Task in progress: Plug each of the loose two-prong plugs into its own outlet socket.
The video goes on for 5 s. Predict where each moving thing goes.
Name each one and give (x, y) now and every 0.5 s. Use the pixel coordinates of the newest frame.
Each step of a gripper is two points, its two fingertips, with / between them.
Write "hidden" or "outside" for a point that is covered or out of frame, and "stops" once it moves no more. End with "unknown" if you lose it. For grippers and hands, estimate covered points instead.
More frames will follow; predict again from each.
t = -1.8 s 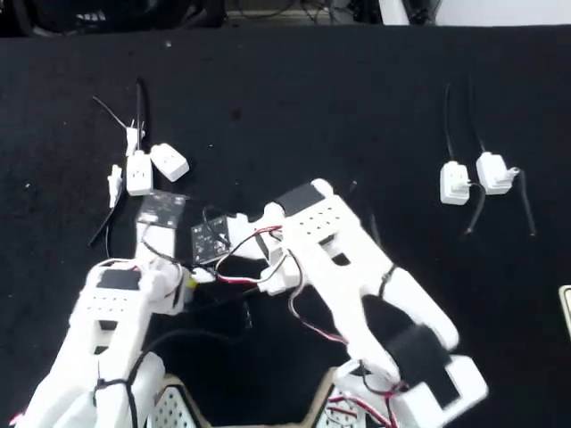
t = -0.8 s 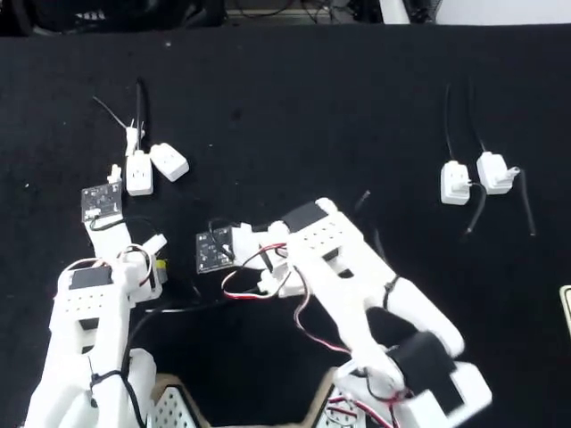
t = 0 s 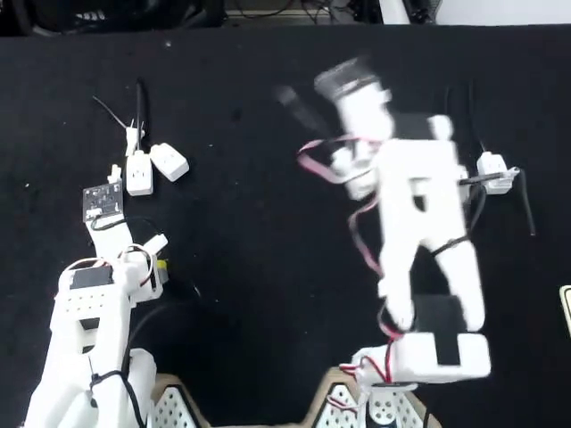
white socket with inserted plug: (359, 181) (409, 173) (412, 174) (416, 176) hidden (417, 176) stops
left gripper: (167, 277)/(159, 281) (167, 277)/(159, 281) (167, 277)/(159, 281) (167, 277)/(159, 281) (167, 277)/(159, 281) (167, 277)/(159, 281) (124, 253)/(115, 257) (97, 214)/(83, 220) (129, 197)/(108, 196) (152, 184)/(126, 181) (146, 183)/(118, 181)
right gripper: (368, 180)/(356, 188) (418, 177)/(405, 177) (425, 175)/(406, 175) (431, 173)/(407, 172) (416, 155)/(389, 157) (347, 198)/(325, 207) (290, 234)/(281, 248) (279, 235)/(277, 251) stops

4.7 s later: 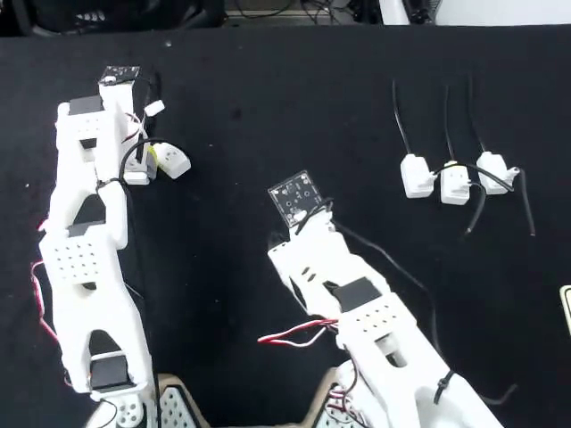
white outlet socket with black cord: (137, 164) (124, 175) (110, 186) (141, 235) (170, 280) (171, 276) (171, 276) (182, 278) (200, 283) (206, 283) (237, 278)
left gripper: (153, 177)/(126, 175) (141, 187)/(114, 185) (128, 198)/(101, 196) (160, 247)/(129, 239) (181, 286)/(151, 279) (151, 261)/(117, 261) (150, 271)/(116, 267) (172, 273)/(140, 267) (210, 270)/(182, 264) (202, 284)/(179, 275) (221, 286)/(206, 279)
right gripper: (279, 235)/(277, 251) (279, 235)/(277, 251) (279, 235)/(277, 251) (289, 228)/(288, 244) (298, 223)/(299, 239) (302, 222)/(304, 238) (325, 215)/(331, 230) (334, 212)/(342, 227) stops

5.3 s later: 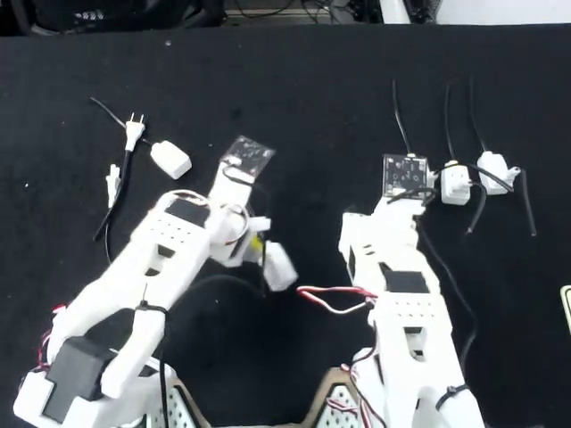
white outlet socket with black cord: (276, 265) (287, 261) (284, 260) (278, 260) (274, 261) (274, 261) (274, 261) (248, 240) (201, 213) (188, 219) (193, 225)
left gripper: (260, 260)/(246, 258) (263, 217)/(250, 219) (239, 230)/(206, 241) (201, 245)/(154, 258) (179, 244)/(126, 253) (217, 261)/(191, 258) (227, 272)/(220, 268) (186, 263)/(180, 266) (139, 264)/(125, 263) (137, 258)/(115, 247) (171, 221)/(154, 218)

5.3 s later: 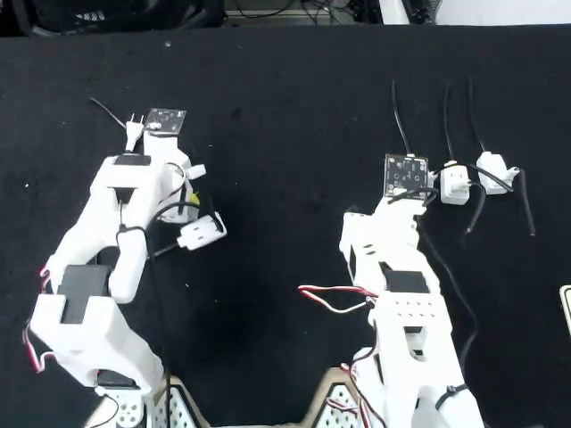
white outlet socket with black cord: (201, 233) (207, 240) (208, 245) (210, 250) stops
white two-prong plug with black cord: hidden (114, 189) (114, 189) (114, 189) (114, 189) (112, 188) (106, 186) hidden hidden (236, 223) (254, 229)
left gripper: (195, 217)/(186, 220) (211, 226)/(202, 229) (179, 210)/(167, 214) (147, 194)/(133, 198) (128, 182)/(111, 186) (118, 177)/(101, 182) (111, 185)/(100, 189) (97, 172)/(88, 176) (137, 180)/(128, 184) (217, 211)/(207, 213) (248, 217)/(229, 224)

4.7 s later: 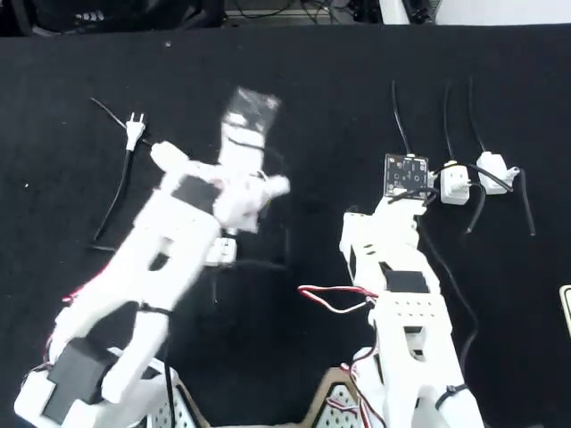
white two-prong plug with black cord: (236, 223) (265, 233) (265, 233) (265, 233) (280, 232) (295, 231) (300, 229) (298, 226) (296, 223) stops
left gripper: (249, 224)/(239, 225) (247, 212)/(223, 223) (198, 247)/(182, 251) (194, 241)/(182, 248) (189, 243)/(179, 249) (183, 245)/(175, 249) stops
right gripper: (352, 209)/(360, 225) (347, 210)/(355, 226) (293, 226)/(294, 243) (281, 233)/(260, 236) (301, 218)/(279, 223) (322, 203)/(298, 210) (329, 200)/(305, 208) (328, 205)/(304, 212) (326, 209)/(303, 217) (327, 220)/(300, 219) (302, 224)/(283, 222)

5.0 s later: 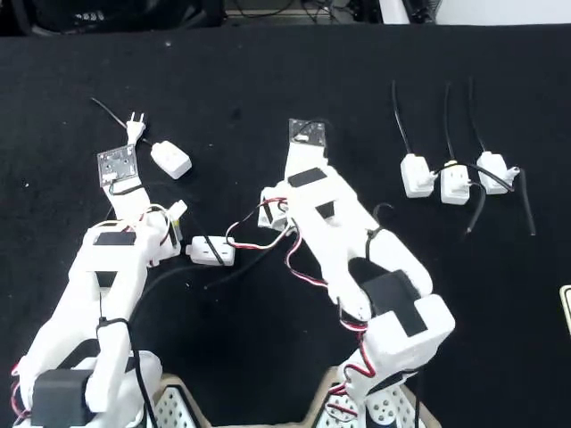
left gripper: (180, 246)/(174, 250) (180, 246)/(174, 250) (180, 246)/(174, 250) (180, 246)/(174, 250) (180, 246)/(174, 250) (180, 246)/(174, 250) (180, 246)/(174, 250) (180, 246)/(173, 250) (179, 245)/(172, 250) (177, 242)/(171, 251) (182, 224)/(177, 262)
right gripper: (301, 224)/(282, 222) (306, 218)/(293, 220) (340, 213)/(333, 222) (339, 262)/(334, 273) (327, 272)/(322, 284) (324, 281)/(318, 291) (318, 291)/(312, 301) (309, 292)/(304, 302) (299, 283)/(293, 293) (286, 276)/(279, 286) (246, 290)/(240, 301)

